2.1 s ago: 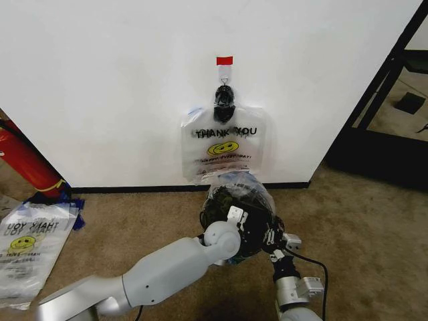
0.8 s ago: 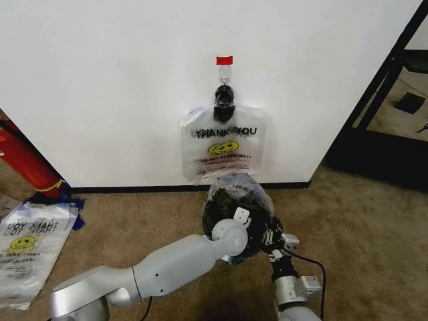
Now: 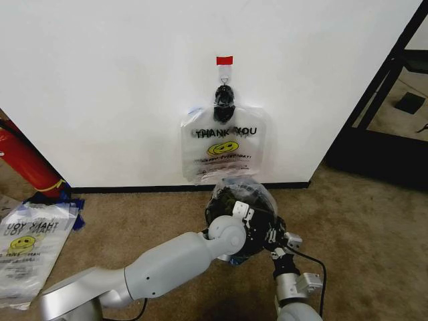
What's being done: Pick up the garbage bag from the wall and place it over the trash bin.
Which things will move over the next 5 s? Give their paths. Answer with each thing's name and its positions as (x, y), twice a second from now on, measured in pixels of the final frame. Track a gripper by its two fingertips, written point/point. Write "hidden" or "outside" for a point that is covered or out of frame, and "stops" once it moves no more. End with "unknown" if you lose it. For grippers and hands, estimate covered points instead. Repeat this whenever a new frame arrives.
clear plastic garbage bag: (241, 217) (249, 212) (236, 219) (231, 224) (228, 225) stops
small dark trash bin: (238, 224) (246, 219) (233, 225) (229, 230) (226, 231) (223, 233) stops
robot's left gripper: (250, 228)/(250, 228) (268, 217)/(268, 217) (222, 189)/(223, 189) (155, 206)/(155, 206) (145, 217)/(154, 214) (144, 223)/(168, 217) (145, 225)/(172, 219) (173, 220)/(199, 221) (180, 225)/(204, 229) (183, 227)/(208, 230) (183, 229)/(207, 233)
robot's right gripper: (272, 216)/(271, 216) (278, 216)/(278, 216) (264, 222)/(263, 221) (258, 220)/(258, 220) (252, 220)/(252, 220) (259, 224)/(250, 220) (266, 227)/(249, 220) (270, 228)/(252, 221) (271, 228)/(253, 222) (270, 226)/(253, 222) (270, 219)/(255, 214)

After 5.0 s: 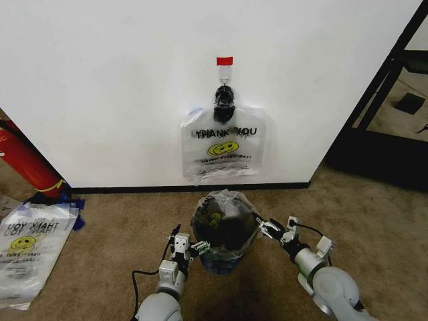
robot's left gripper: (183, 229)/(207, 233) (184, 231)/(208, 235) (185, 233)/(209, 237) (185, 232)/(210, 236) (187, 220)/(214, 226) (163, 217)/(191, 217) (164, 220)/(193, 221) (165, 219)/(194, 220) (165, 222)/(194, 223) (166, 224)/(195, 225) (170, 225)/(199, 226)
robot's right gripper: (270, 219)/(255, 214) (271, 217)/(257, 211) (278, 213)/(265, 207) (287, 207)/(276, 199) (294, 213)/(280, 207) (262, 268)/(244, 272) (242, 262)/(230, 264) (240, 258)/(237, 258) (237, 263)/(237, 263) (239, 266)/(239, 266) (261, 270)/(254, 271)

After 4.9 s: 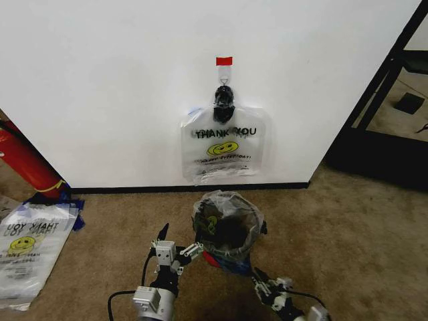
robot's left gripper: (169, 225)/(198, 226) (168, 219)/(197, 220) (164, 220)/(193, 221) (159, 222)/(188, 222) (159, 223)/(188, 223) (160, 223)/(189, 223) (161, 223)/(190, 223) (162, 223)/(191, 223) (162, 224)/(191, 224) (164, 225)/(192, 225) (165, 226)/(194, 226)
robot's right gripper: (252, 269)/(248, 270) (289, 268)/(274, 272) (294, 236)/(292, 227) (272, 231)/(270, 224) (264, 226)/(263, 224) (263, 227)/(263, 227) (269, 235)/(269, 235) (267, 234)/(265, 230) (263, 226)/(262, 225) (264, 229)/(264, 229) (269, 231)/(268, 228)

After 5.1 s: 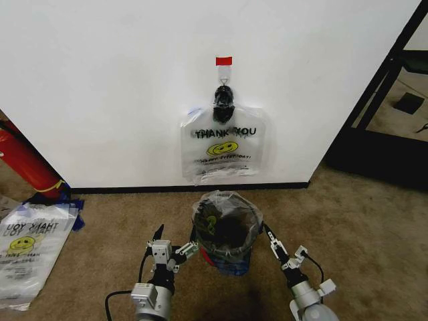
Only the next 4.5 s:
robot's left gripper: (165, 226)/(193, 226) (164, 226)/(193, 226) (165, 225)/(193, 225) (165, 226)/(194, 226) (164, 225)/(193, 225) (163, 222)/(192, 222) (151, 223)/(181, 224) (141, 223)/(174, 224) (143, 216)/(176, 218) (143, 213)/(177, 214)
robot's right gripper: (269, 230)/(266, 226) (266, 225)/(264, 223) (262, 224)/(262, 224) (264, 231)/(264, 231) (263, 231)/(261, 229) (279, 233)/(273, 232) (341, 235)/(312, 228) (356, 220)/(316, 217) (356, 224)/(317, 217) (355, 226)/(315, 219)

